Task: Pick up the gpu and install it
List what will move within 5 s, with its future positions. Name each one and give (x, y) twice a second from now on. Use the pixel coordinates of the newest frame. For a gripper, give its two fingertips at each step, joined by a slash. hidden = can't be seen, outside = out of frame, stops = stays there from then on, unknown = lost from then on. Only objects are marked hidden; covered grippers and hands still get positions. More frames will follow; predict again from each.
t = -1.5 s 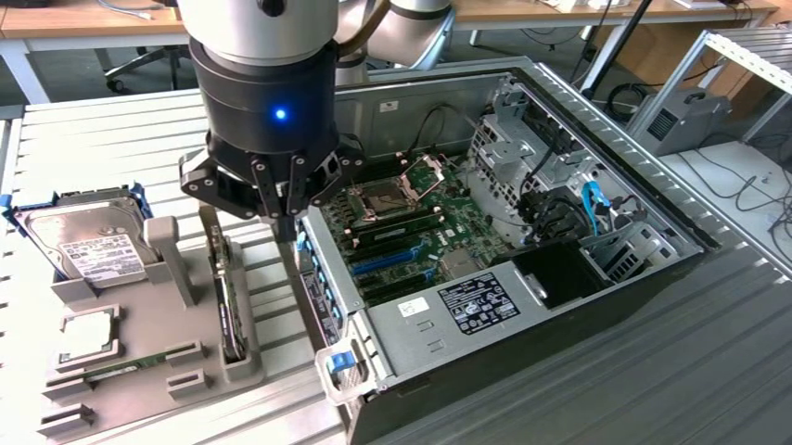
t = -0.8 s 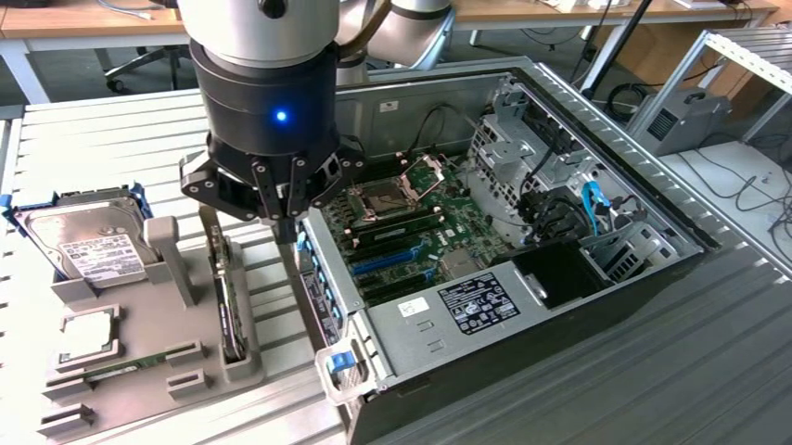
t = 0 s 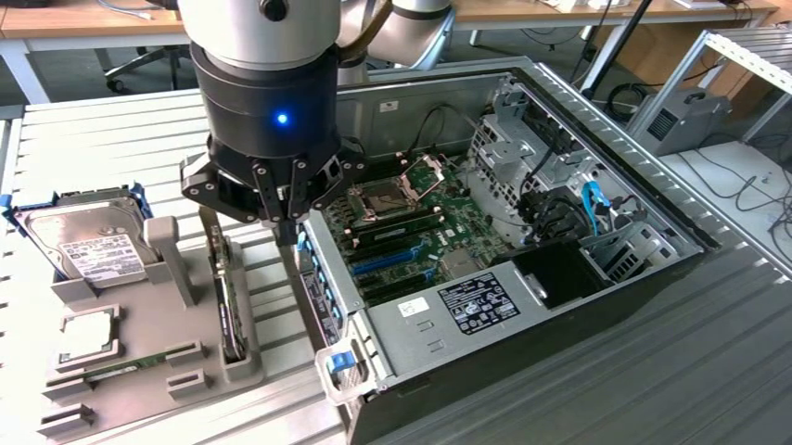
black two-finger gripper: (285, 245)/(292, 244) (285, 246)/(292, 245) (285, 248)/(293, 247) (286, 249)/(293, 248) (286, 252)/(293, 250) (287, 254)/(294, 252) (287, 255)/(295, 254) (287, 257)/(295, 256) (282, 260)/(290, 258) (270, 263)/(280, 262) (253, 268)/(272, 264)

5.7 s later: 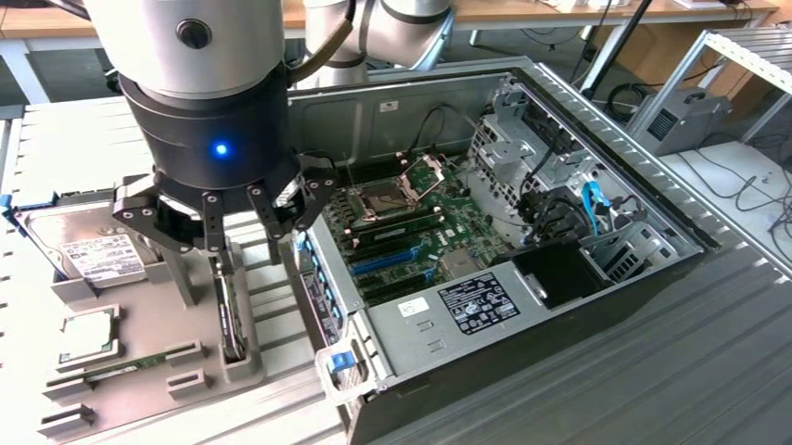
black two-finger gripper: (225, 274)/(276, 263) (224, 276)/(275, 264) (223, 277)/(274, 265) (222, 279)/(273, 267) (220, 282)/(271, 270) (218, 285)/(269, 273) (216, 287)/(266, 276) stops

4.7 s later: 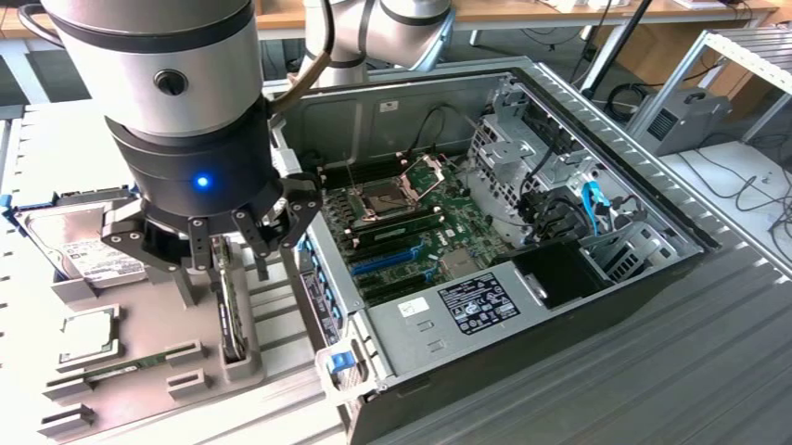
black two-finger gripper: (213, 292)/(264, 281) (213, 292)/(264, 281) (214, 293)/(264, 282) (214, 294)/(264, 282) (215, 295)/(264, 283) (215, 296)/(264, 285) (215, 297)/(265, 286) (217, 300)/(265, 289) (219, 303)/(265, 293) stops

